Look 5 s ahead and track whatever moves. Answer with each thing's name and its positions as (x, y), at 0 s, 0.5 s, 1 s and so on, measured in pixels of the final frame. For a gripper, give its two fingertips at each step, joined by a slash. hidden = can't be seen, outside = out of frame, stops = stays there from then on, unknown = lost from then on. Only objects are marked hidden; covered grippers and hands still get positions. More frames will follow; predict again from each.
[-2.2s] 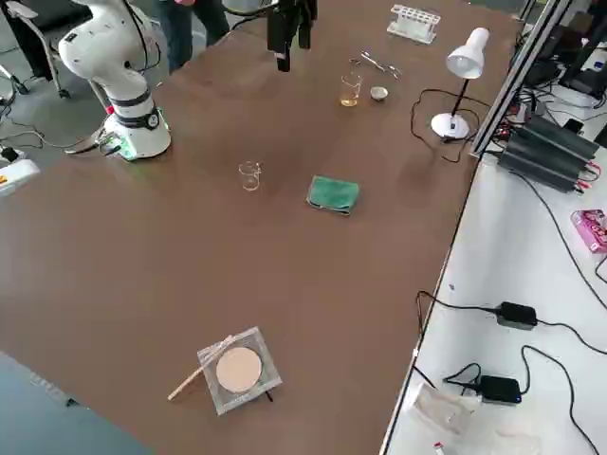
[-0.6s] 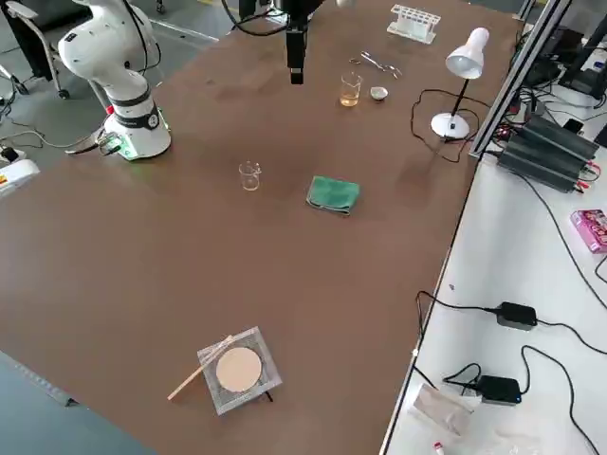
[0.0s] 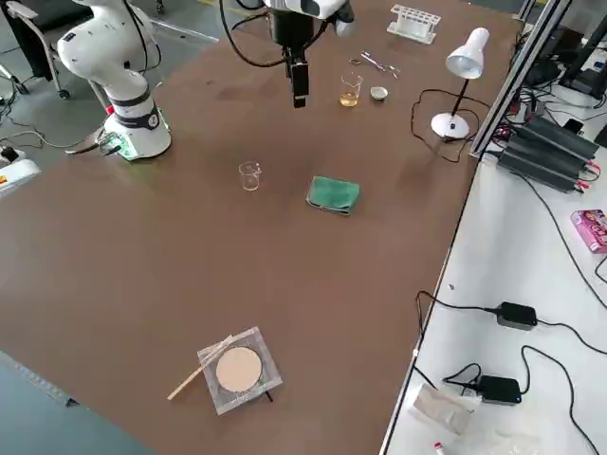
robot's left gripper: outside outside outside outside outside/(429, 5) (412, 2)/(426, 8) (412, 3)/(426, 7) (411, 4)/(423, 8) stops
robot's right gripper: (300, 105)/(292, 77) (282, 143)/(269, 112) (276, 158)/(253, 133) (272, 173)/(245, 156) (258, 196)/(230, 182) (255, 201)/(229, 187) (252, 202)/(227, 188) (252, 197)/(228, 183) (259, 195)/(236, 181) (267, 191)/(244, 177) (265, 190)/(242, 177)

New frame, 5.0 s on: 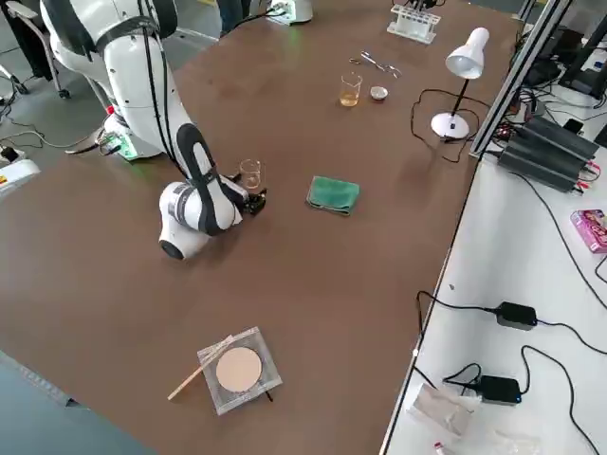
robot's left gripper: (416, 5)/(420, 7) (416, 5)/(420, 6) (417, 2)/(421, 3) outside/(422, 0) outside outside outside outside outside outside outside
robot's right gripper: (265, 190)/(242, 177) (263, 188)/(240, 174) (262, 186)/(239, 172) (264, 185)/(241, 171) (269, 181)/(245, 168) (268, 182)/(244, 170) (265, 183)/(241, 171) (261, 184)/(237, 172) (260, 181)/(236, 169) stops

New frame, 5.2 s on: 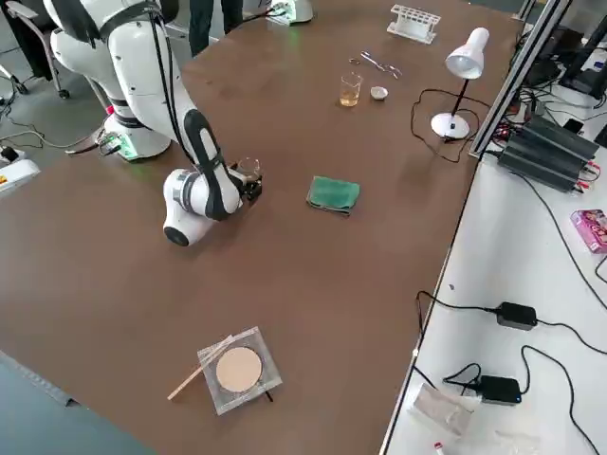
clear glass beaker: (249, 173) (248, 172) (248, 172) (249, 169) (253, 163) (267, 149) (285, 133) (293, 130) (301, 126) stops
thin glass rod: hidden hidden hidden (418, 8) (413, 15) (407, 24) (400, 35) (393, 47) (387, 59) (378, 64) (374, 66)
robot's left gripper: outside outside outside outside (411, 2)/(415, 4) (408, 14)/(413, 16) (399, 27)/(405, 29) (395, 34)/(400, 36) (385, 53)/(390, 55) (378, 58)/(383, 60) (371, 62)/(376, 64)
robot's right gripper: (260, 178)/(238, 167) (260, 177)/(239, 167) (259, 175)/(241, 167) (258, 173)/(243, 166) (262, 168)/(246, 161) (276, 153)/(261, 147) (295, 135)/(280, 129) (306, 130)/(291, 123) stops

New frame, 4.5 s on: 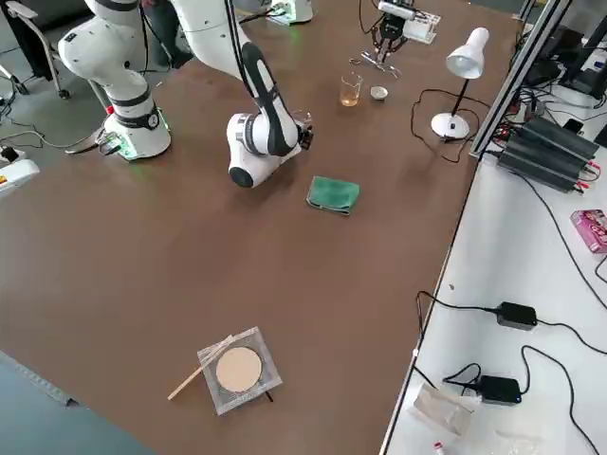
thin glass rod: (378, 64) (374, 66) (370, 68) (368, 68) (365, 68) (363, 69) stops
robot's left gripper: (378, 58)/(383, 60) (371, 62)/(376, 64) (368, 63)/(374, 64) (370, 61)/(375, 63) (366, 62)/(371, 63) (363, 62)/(369, 63) stops

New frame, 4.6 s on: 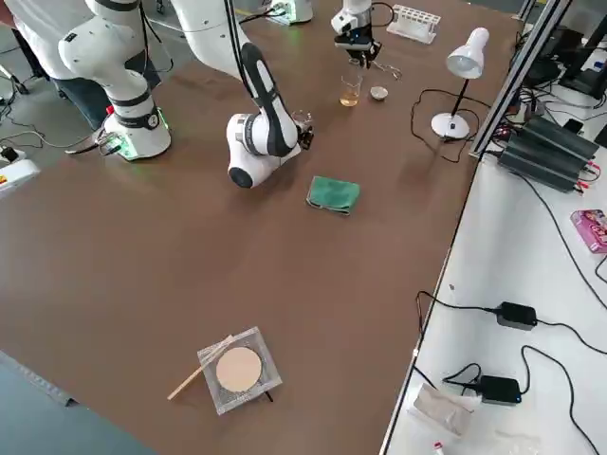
thin glass rod: (361, 72) (361, 71) (361, 70) (361, 71) (361, 73) (360, 72) (360, 71) (359, 72) (358, 73) (362, 68) (386, 48)
robot's left gripper: (363, 66)/(368, 66) (361, 64)/(366, 65) (364, 62)/(369, 62) (361, 65)/(366, 65) (361, 65)/(366, 66) (361, 65)/(366, 66) (362, 63)/(367, 63) (362, 63)/(367, 63) (359, 65)/(364, 65) (361, 62)/(366, 62) (379, 48)/(385, 48)

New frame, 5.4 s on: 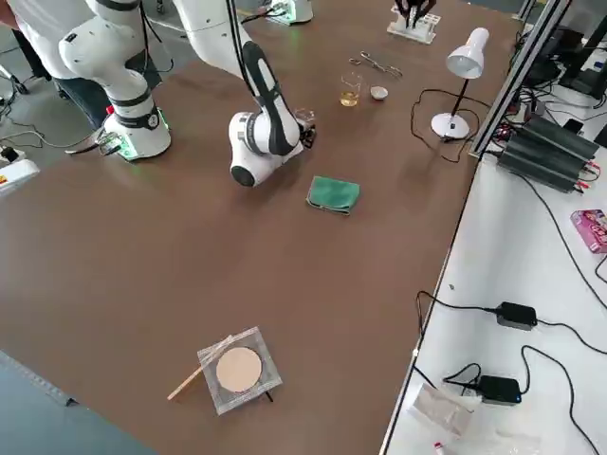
clear glass beaker: (303, 123) (314, 106) (322, 91) (329, 78) (336, 66) (339, 58) (340, 55) (341, 57) stops
robot's left gripper: (405, 26)/(411, 26) (434, 1)/(439, 2) outside outside outside outside outside outside stops
robot's right gripper: (313, 127)/(298, 121) (322, 112)/(308, 105) (331, 92)/(317, 85) (335, 80)/(322, 72) (343, 70)/(332, 61) (346, 62)/(336, 53) (349, 60)/(339, 49) stops

